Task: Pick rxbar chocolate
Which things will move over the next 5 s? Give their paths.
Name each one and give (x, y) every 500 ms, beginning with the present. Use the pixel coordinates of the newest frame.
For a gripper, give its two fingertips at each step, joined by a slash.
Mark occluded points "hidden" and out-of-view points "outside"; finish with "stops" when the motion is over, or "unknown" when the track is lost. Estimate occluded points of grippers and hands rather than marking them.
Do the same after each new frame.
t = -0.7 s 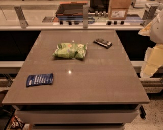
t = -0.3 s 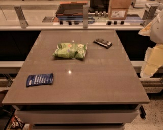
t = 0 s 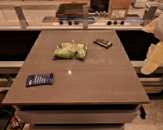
robot gripper: (144, 72)/(143, 30) (142, 63)/(152, 27) (137, 57)/(153, 26) (131, 52)/(150, 26) (126, 51)/(144, 28) (123, 51)/(140, 30) (121, 50)/(137, 31) (118, 50)/(133, 33) (113, 49)/(128, 34) (108, 49)/(123, 34) (103, 49)/(118, 35)

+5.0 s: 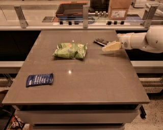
black chocolate rxbar: (103, 43) (103, 43) (103, 43) (103, 43) (102, 44) (101, 44) (100, 44) (100, 44) (100, 44) (101, 42) (104, 35)
robot gripper: (103, 49)/(118, 35) (101, 50)/(115, 36) (99, 50)/(113, 36) (97, 50)/(111, 37) (97, 48)/(107, 38) (97, 46)/(104, 40) (97, 46)/(102, 41) (97, 46)/(102, 41) (97, 45)/(102, 41) (98, 43)/(103, 38) (102, 37)/(106, 32)

